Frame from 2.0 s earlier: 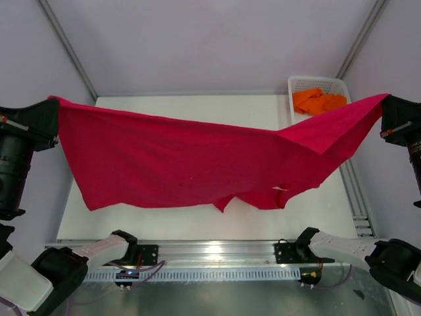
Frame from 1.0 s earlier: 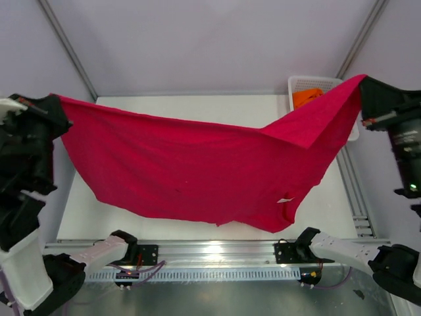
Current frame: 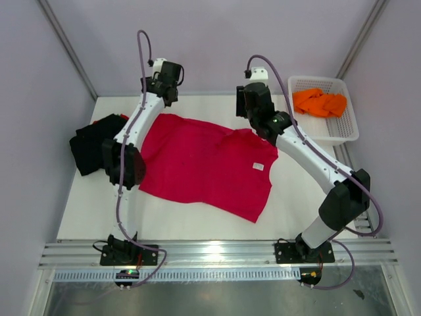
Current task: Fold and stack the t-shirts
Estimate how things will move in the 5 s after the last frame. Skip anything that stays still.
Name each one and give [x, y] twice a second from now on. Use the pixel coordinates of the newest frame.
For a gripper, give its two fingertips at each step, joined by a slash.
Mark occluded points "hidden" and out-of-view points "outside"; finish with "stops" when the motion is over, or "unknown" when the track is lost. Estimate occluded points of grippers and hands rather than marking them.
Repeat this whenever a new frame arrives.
crimson t-shirt: [204, 163] [202, 165] [202, 165] [202, 165] [202, 165] [202, 166] [205, 178] [206, 182] stops
robot's left gripper: [148, 100]/[165, 97] [141, 108]/[161, 104] [150, 126]/[170, 122] [166, 149]/[185, 146] [170, 162]/[189, 159] [172, 157]/[191, 153] [169, 146]/[188, 141] stops
robot's right gripper: [241, 103]/[254, 102] [246, 129]/[258, 128] [232, 159]/[243, 158] [228, 183]/[239, 182] [227, 190]/[238, 189] [229, 195]/[240, 194] [239, 210]/[250, 209] [244, 206]/[255, 205] [246, 169]/[258, 168] [253, 168]/[265, 165] [245, 171]/[256, 169]

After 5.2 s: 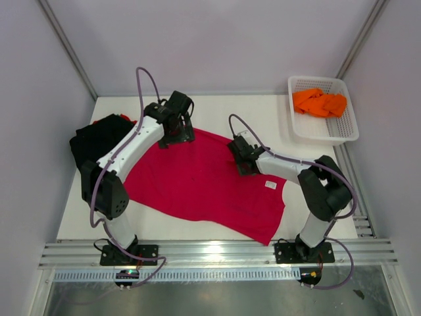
robot's left gripper: [169, 147]/[188, 141] [168, 153]/[187, 148] [160, 153]/[180, 148] [155, 135]/[173, 129] [165, 137]/[180, 130] [155, 125]/[167, 113] [157, 125]/[168, 114] [158, 121]/[167, 112] [159, 121]/[164, 116] [160, 123]/[160, 123] [155, 143]/[155, 143]
robot's right gripper: [246, 170]/[257, 167] [248, 164]/[253, 162] [245, 158]/[245, 158] [249, 134]/[249, 134] [256, 123]/[256, 123] [262, 120]/[262, 120] [267, 121]/[267, 121] [268, 125]/[268, 125] stops

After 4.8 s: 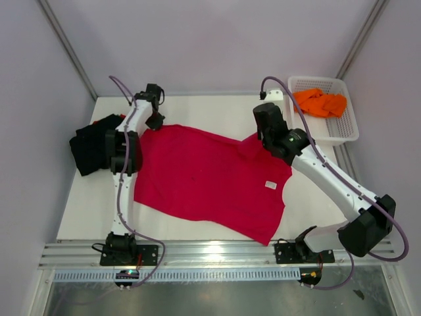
crimson t-shirt: [211, 178] [212, 184] [212, 183] [212, 183] [212, 183] [212, 183] [206, 179] [193, 170] [174, 162] [156, 158] [161, 165]
robot's left gripper: [158, 131]/[158, 131] [152, 159]/[152, 159] [149, 130]/[159, 122] [151, 146]/[160, 140] [148, 148]/[158, 142] [156, 144]/[156, 144] [153, 138]/[153, 138] [132, 102]/[132, 102] [116, 93]/[116, 93] [104, 89]/[104, 89] [120, 99]/[120, 99]
robot's right gripper: [267, 126]/[267, 126] [266, 129]/[266, 129] [265, 132]/[265, 132] [265, 132]/[265, 132] [265, 133]/[265, 133] [267, 133]/[267, 133] [273, 132]/[273, 132] [280, 120]/[280, 120] [313, 93]/[313, 93] [285, 103]/[294, 104] [232, 152]/[240, 151]

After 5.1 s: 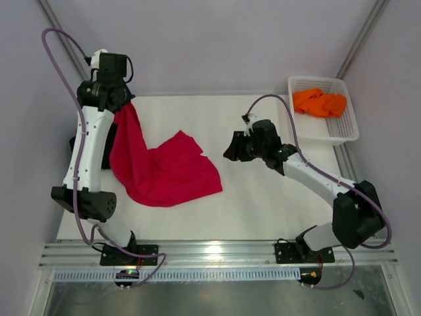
crimson t-shirt: [162, 166] [162, 166] [160, 165] [160, 164] [159, 164] [159, 164] [159, 164] [159, 164] [159, 164] [159, 165] [169, 154]
robot's right gripper: [224, 154]/[232, 154] [202, 153]/[207, 155] [195, 132]/[201, 133] [201, 140]/[207, 140] [202, 144]/[209, 145] [203, 148]/[209, 149] [199, 146]/[205, 147] [195, 149]/[202, 150] [197, 153]/[197, 153] [200, 153]/[200, 153] [211, 116]/[211, 116]

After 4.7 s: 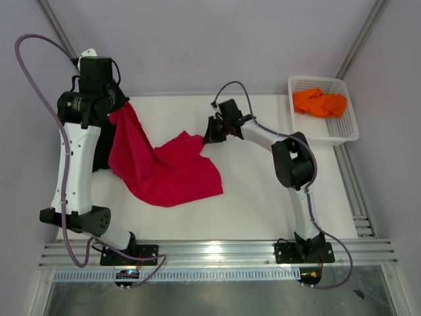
crimson t-shirt: [160, 164] [175, 148] [182, 129] [184, 136] [187, 144] [186, 153] [196, 177] [187, 176] [171, 151] [162, 134] [168, 139]
robot's left gripper: [119, 99]/[119, 99] [117, 95]/[117, 95] [103, 85]/[103, 85] [73, 85]/[73, 85] [64, 91]/[64, 91] [41, 102]/[41, 102] [6, 117]/[6, 117] [44, 96]/[44, 96] [79, 90]/[79, 90] [77, 90]/[77, 90] [70, 87]/[70, 87]
robot's right gripper: [203, 142]/[203, 142] [223, 102]/[223, 102] [255, 64]/[255, 64] [288, 59]/[288, 59] [315, 63]/[315, 63] [333, 72]/[333, 72] [384, 86]/[384, 86] [303, 66]/[303, 66] [263, 86]/[263, 86] [263, 87]/[263, 87] [272, 86]/[272, 86]

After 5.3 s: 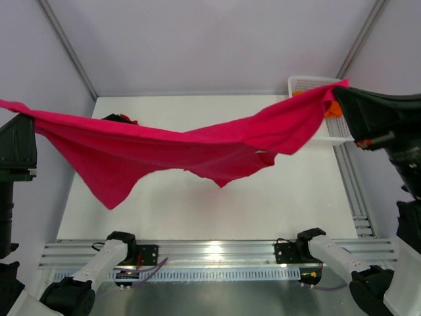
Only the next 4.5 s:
crimson t-shirt: [178, 142] [200, 194] stops
robot's left gripper: [30, 106]/[30, 106] [47, 105]/[47, 105] [144, 137]/[144, 137] [154, 143]/[155, 142] [134, 142]/[140, 138] [120, 129]/[126, 124] [121, 148]/[127, 143] [126, 152]/[132, 146] [125, 150]/[131, 145] [123, 145]/[129, 140]
robot's right gripper: [334, 80]/[334, 80] [348, 93]/[348, 93] [254, 112]/[254, 112] [253, 114]/[253, 114] [256, 118]/[256, 118] [256, 119]/[265, 122] [245, 149]/[254, 151] [237, 187]/[246, 190] [234, 183]/[244, 186] [239, 186]/[248, 189]

